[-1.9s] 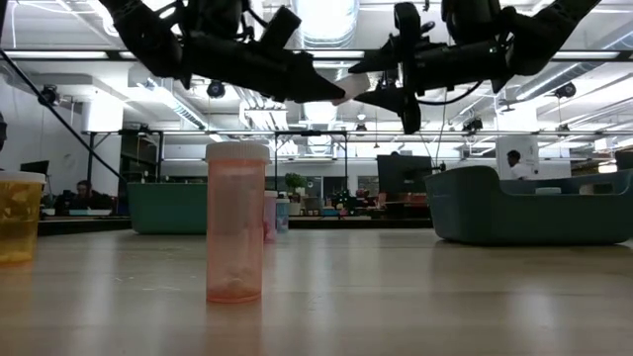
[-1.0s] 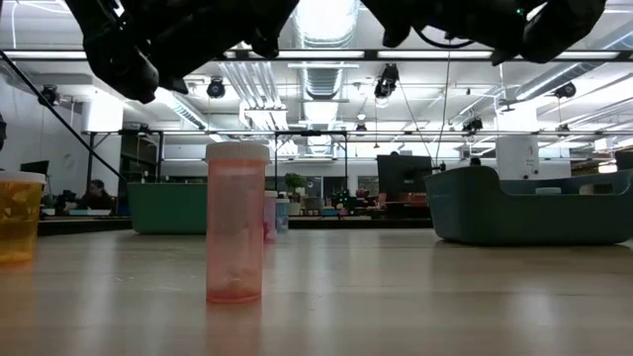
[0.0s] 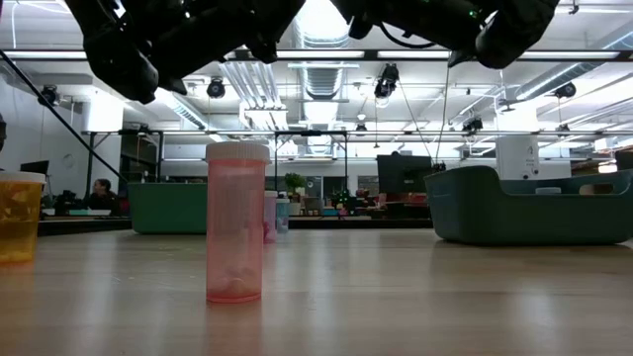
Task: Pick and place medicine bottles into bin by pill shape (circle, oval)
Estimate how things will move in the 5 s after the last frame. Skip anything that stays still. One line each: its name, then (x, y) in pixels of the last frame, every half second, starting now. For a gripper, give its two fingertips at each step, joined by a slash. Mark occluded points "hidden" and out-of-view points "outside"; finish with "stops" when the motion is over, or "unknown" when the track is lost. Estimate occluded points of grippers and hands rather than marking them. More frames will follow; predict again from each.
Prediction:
pale pink pill bottle: hidden hidden (311, 10) (327, 80) (323, 83) (320, 66) (301, 27) hidden hidden hidden hidden
robot's left gripper: outside outside (303, 21)/outside (322, 68)/(324, 52) (328, 70)/(329, 59) (326, 55)/(327, 48) outside (279, 62)/(283, 56) (224, 152)/(232, 152) (228, 174)/(236, 174) (232, 188)/(241, 188)
robot's right gripper: outside outside (315, 9)/(314, 19) (325, 79)/(328, 85) (319, 82)/(322, 87) (322, 65)/(327, 77) (364, 41)/(366, 59) (362, 61)/(364, 78) (350, 80)/(353, 94) (344, 85)/(348, 99) (343, 84)/(348, 99)

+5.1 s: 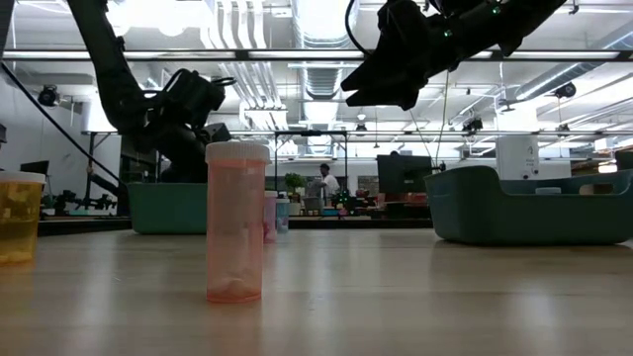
robot's left gripper: (230, 189)/(240, 189) (227, 188)/(240, 188) (232, 165)/(245, 164) (253, 96)/(262, 90) (264, 98)/(267, 91) (255, 102)/(256, 95) (260, 91)/(263, 88) (263, 51)/(266, 50) (240, 25)/(243, 21) stops
robot's right gripper: (343, 84)/(348, 99) (343, 84)/(348, 99) (343, 84)/(348, 99) (350, 81)/(352, 98) (367, 79)/(363, 100) (413, 112)/(415, 136) (452, 3)/(470, 56) outside outside outside outside

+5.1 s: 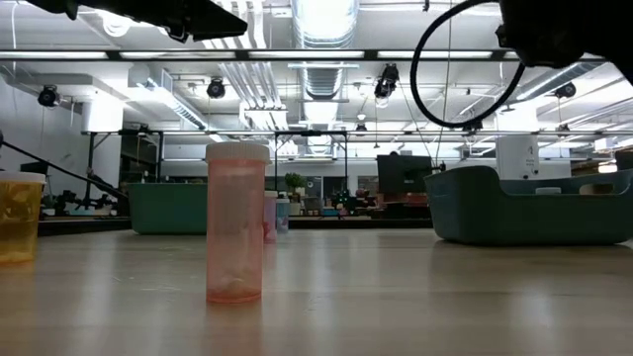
robot's right gripper: outside outside outside outside (488, 85)/(505, 91) (461, 134)/(472, 135) (460, 177)/(470, 177) (456, 191)/(467, 190) (458, 196)/(469, 195) (458, 189)/(472, 188) (439, 151)/(450, 152)

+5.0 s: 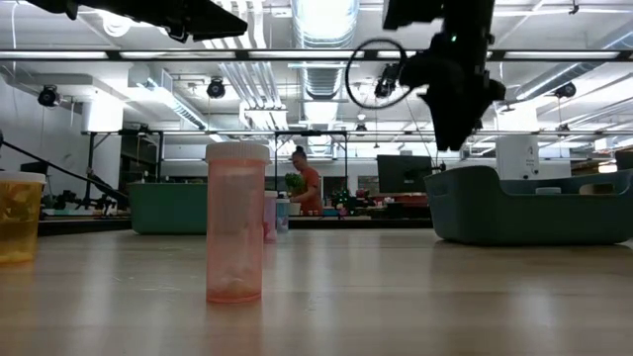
robot's left gripper: (240, 28)/(242, 25) (247, 47)/(250, 40) (258, 61)/(263, 52) (277, 65)/(284, 55) (261, 103)/(269, 97) (256, 154)/(255, 153) (265, 169)/(262, 171) (270, 182)/(269, 185) (268, 193)/(268, 197) (268, 194)/(268, 198) (265, 198)/(265, 203)
robot's right gripper: (439, 151)/(450, 152) (401, 66)/(403, 73) (426, 19)/(423, 26) (459, 6)/(454, 13) (462, 11)/(457, 16) stops

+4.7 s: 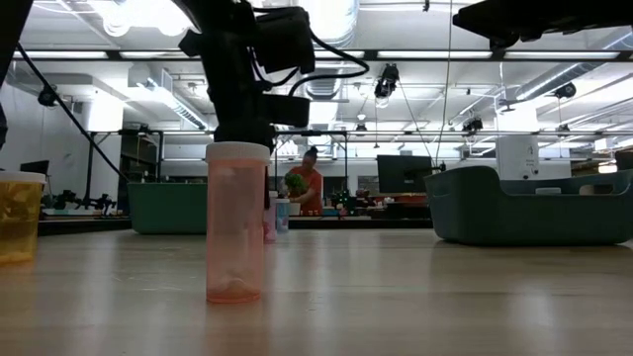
clear bottle with pink pills: (266, 217) (266, 217) (270, 186) (253, 132) (222, 139) (193, 160) (181, 175) (174, 184) hidden hidden hidden
robot's left gripper: (264, 198)/(263, 203) (266, 199)/(266, 202) (269, 176)/(269, 177) (250, 112)/(252, 110) (211, 134)/(216, 133) (189, 147)/(195, 147) (176, 165)/(183, 165) (174, 181)/(182, 182) (169, 195)/(176, 196) stops
robot's right gripper: (461, 11)/(457, 16) (461, 12)/(456, 17) (461, 12)/(456, 17) (458, 16)/(455, 21) (453, 31)/(452, 34) (452, 42)/(456, 40) (453, 45)/(457, 43) (455, 53)/(460, 50) (455, 54)/(460, 52) stops

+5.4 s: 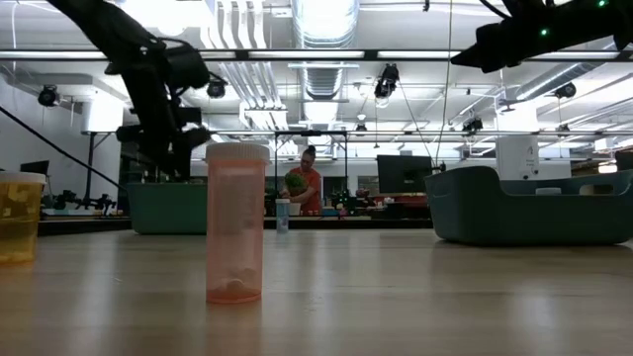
robot's left gripper: (171, 171)/(183, 173) (199, 113)/(209, 111) (232, 68)/(237, 60) (241, 56)/(243, 50) (237, 39)/(238, 35) (211, 20)/(210, 15) (194, 5)/outside (192, 5)/outside (192, 7)/outside (193, 8)/outside (191, 13)/(189, 4)
robot's right gripper: (455, 57)/(460, 56) (447, 50)/(450, 52) (447, 14)/(446, 21) outside outside (292, 6)/(295, 16) (225, 47)/(231, 55) (152, 66)/(160, 76) (215, 57)/(221, 74) outside/(253, 28) (261, 37)/(273, 76)

